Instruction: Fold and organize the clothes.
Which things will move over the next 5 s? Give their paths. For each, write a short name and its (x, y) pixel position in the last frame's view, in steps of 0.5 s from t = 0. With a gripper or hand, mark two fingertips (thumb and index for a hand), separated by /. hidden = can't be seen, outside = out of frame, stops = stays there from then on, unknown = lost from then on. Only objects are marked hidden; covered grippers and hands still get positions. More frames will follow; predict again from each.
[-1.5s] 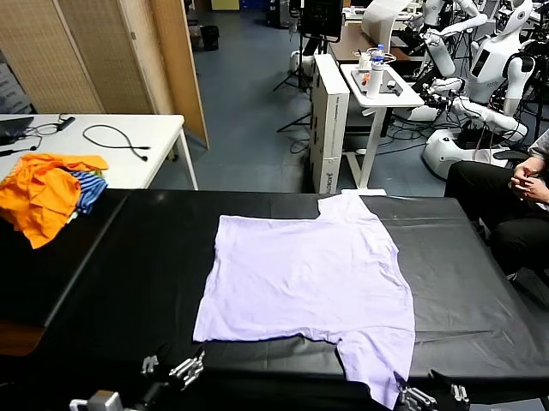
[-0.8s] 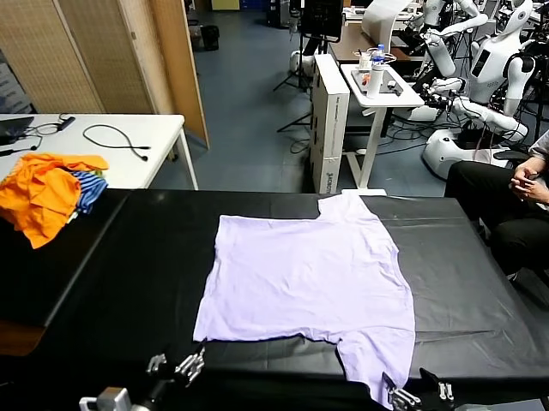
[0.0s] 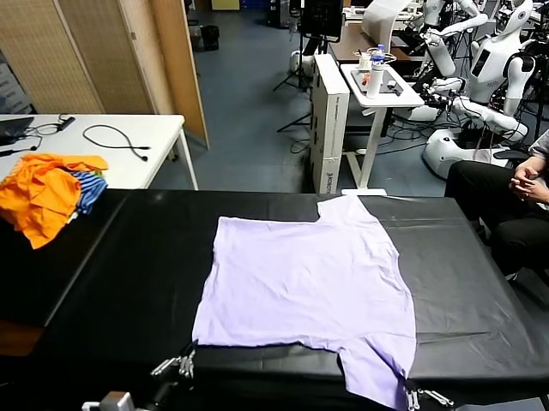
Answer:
lavender T-shirt: (314, 288) (310, 281) (306, 273) (305, 269) (307, 267) (307, 267) (307, 267) (307, 267) (309, 269) (289, 279) (278, 289)
robot's left gripper: (189, 344)/(193, 344) (188, 319)/(191, 319) (190, 291)/(193, 291) (204, 272)/(207, 272) (210, 269)/(213, 269) (191, 278)/(222, 282) (190, 297)/(221, 300) (205, 299)/(214, 300) (195, 308)/(198, 308) (165, 328)/(168, 328) (147, 344)/(169, 342)
robot's right gripper: (398, 378)/(394, 378) (386, 329)/(382, 329) (383, 291)/(380, 291) (382, 276)/(379, 276) (389, 275)/(376, 277) (408, 295)/(373, 301) (412, 308)/(381, 313) (397, 314)/(393, 315) (382, 316)/(379, 317) (380, 329)/(374, 331) (397, 338)/(361, 350)

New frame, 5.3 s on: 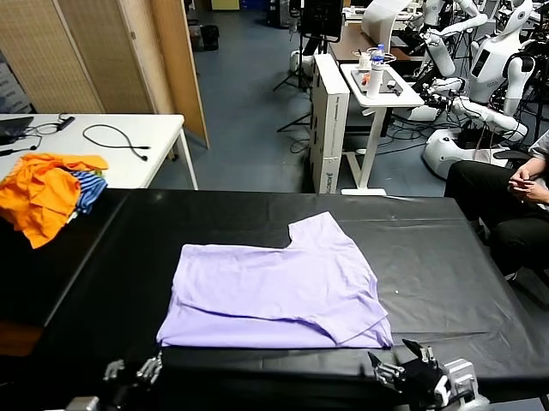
lavender T-shirt: (276, 291) (275, 292) (274, 292) (274, 292) (274, 292) (274, 292) (274, 292) (274, 292) (274, 297) (274, 303) (274, 308)
robot's left gripper: (118, 331)/(157, 326) (132, 274)/(169, 274) (162, 236)/(191, 233) (174, 228)/(202, 225) (174, 239)/(201, 236) (178, 242)/(201, 240) (188, 240)/(193, 240) (189, 236)/(192, 236) (178, 239)/(181, 239) (180, 262)/(183, 262) (180, 288)/(183, 288)
robot's right gripper: (388, 303)/(352, 314) (396, 239)/(362, 246) (367, 225)/(339, 230) (358, 219)/(330, 226) (357, 223)/(329, 229) (345, 226)/(327, 231) (336, 230)/(332, 231) (337, 223)/(334, 223) (348, 226)/(345, 226) (358, 257)/(355, 258) (361, 280)/(358, 281)

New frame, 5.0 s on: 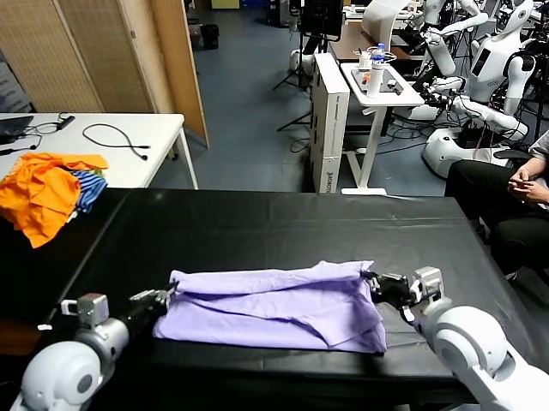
robot's left gripper: (180, 288)/(183, 288) (176, 297)/(179, 297) (177, 308)/(180, 308) (137, 290)/(171, 290) (155, 276)/(186, 273) (162, 280)/(191, 276) (175, 281)/(184, 280) (176, 280)/(185, 278) (158, 289)/(189, 285) (162, 303)/(192, 297) (182, 303)/(187, 302)
robot's right gripper: (361, 280)/(358, 281) (364, 295)/(361, 297) (366, 304)/(358, 307) (383, 285)/(349, 295) (388, 266)/(356, 267) (382, 269)/(351, 269) (364, 269)/(361, 269) (369, 271)/(354, 271) (387, 266)/(356, 267) (388, 260)/(356, 261) (389, 257)/(357, 258)

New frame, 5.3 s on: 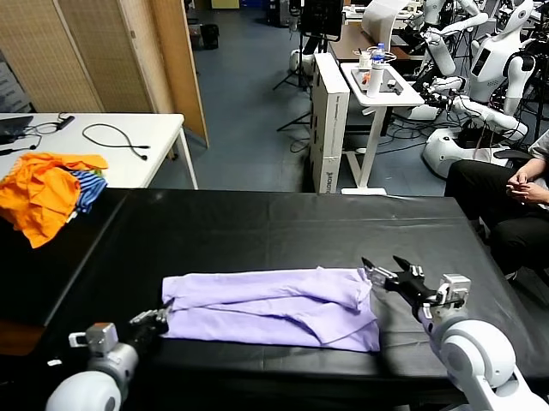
lavender T-shirt: (270, 308) (212, 302) (237, 303) (253, 305) (258, 305) stops
human hand on the left: (522, 182)/(514, 190) (522, 182)/(514, 190) (522, 182)/(514, 190) (522, 182)/(514, 190) (518, 186)/(511, 193) (508, 198)/(501, 203) (504, 199)/(496, 206) (506, 203)/(498, 208) (509, 212)/(502, 220) (510, 217)/(505, 225) (511, 218)/(506, 226)
human hand on the right: (516, 185)/(507, 190) (516, 185)/(507, 190) (516, 185)/(507, 190) (516, 185)/(507, 190) (514, 189)/(507, 194) (509, 199)/(504, 206) (504, 200)/(497, 205) (506, 202)/(497, 207) (511, 208)/(503, 216) (514, 212)/(508, 220) (515, 212)/(510, 221)
robot's left gripper: (166, 293)/(169, 293) (116, 280)/(120, 281) (208, 281)/(212, 281) (275, 289)/(279, 289) (287, 290)/(291, 290) (284, 295)/(316, 296) (223, 273)/(257, 276) (207, 282)/(241, 283) (204, 284)/(237, 285) (197, 283)/(230, 283) (200, 291)/(230, 287)
robot's right gripper: (395, 251)/(362, 252) (397, 257)/(362, 258) (413, 273)/(376, 277) (411, 289)/(373, 292) (403, 291)/(366, 295) (376, 285)/(342, 293) (330, 274)/(298, 288) (300, 265)/(272, 278) (296, 286)/(294, 287) (315, 278)/(292, 286) (346, 269)/(314, 278)

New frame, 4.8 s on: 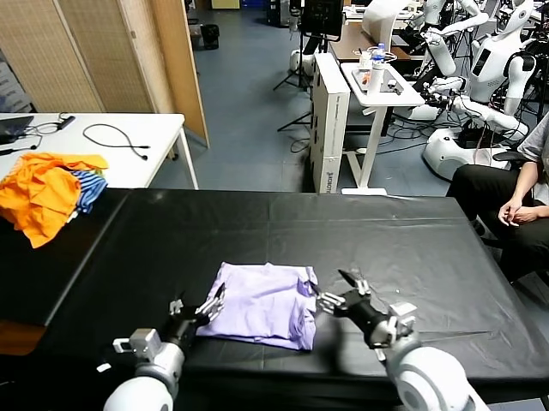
lavender T-shirt: (260, 306) (260, 306) (262, 306) (217, 300) (157, 287) (139, 280) (200, 290) (214, 299) (215, 299) (242, 300) (258, 301)
human hand on the left: (510, 218)/(506, 225) (511, 218)/(506, 226) (510, 207)/(503, 208) (508, 210)/(501, 214) (507, 212)/(500, 217) (507, 214)/(500, 220) (508, 218)/(503, 226) (512, 222)/(508, 230) stops
human hand on the right: (515, 212)/(510, 221) (516, 212)/(510, 222) (508, 210)/(502, 217) (504, 209)/(499, 216) (502, 209)/(497, 217) (503, 211)/(498, 219) (504, 213)/(500, 223) stops
robot's left gripper: (198, 287)/(229, 285) (204, 292)/(232, 288) (220, 292)/(227, 290) (189, 288)/(192, 288) (88, 258)/(93, 259) (152, 261)/(157, 262) (253, 284)/(257, 285) (226, 268)/(260, 275) (183, 263)/(219, 269) (172, 261)/(208, 265) (173, 264)/(208, 265)
robot's right gripper: (339, 270)/(308, 280) (349, 268)/(316, 277) (351, 268)/(317, 277) (364, 274)/(331, 280) (361, 275)/(328, 281) (365, 279)/(331, 285) (369, 277)/(335, 282) (327, 288)/(297, 292) (268, 311)/(243, 317) (285, 313)/(281, 314) (323, 310)/(302, 317)

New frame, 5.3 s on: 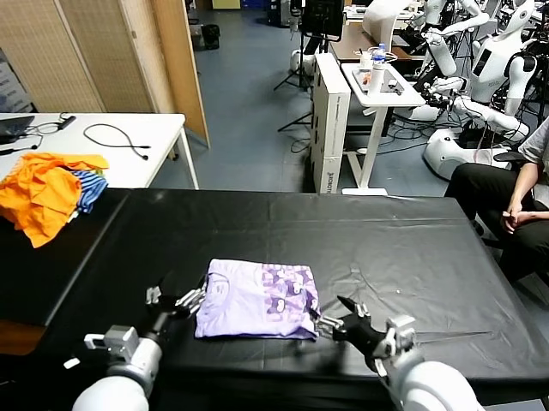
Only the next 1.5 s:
human hand on the left: (514, 219)/(510, 229) (511, 215)/(503, 221) (510, 211)/(499, 213) (507, 210)/(498, 211)
robot's left gripper: (175, 272)/(210, 273) (168, 295)/(204, 296) (161, 314)/(200, 314) (163, 315)/(201, 314)
robot's right gripper: (333, 299)/(301, 309) (369, 297)/(334, 305) (393, 305)/(354, 312) (398, 315)/(359, 320)

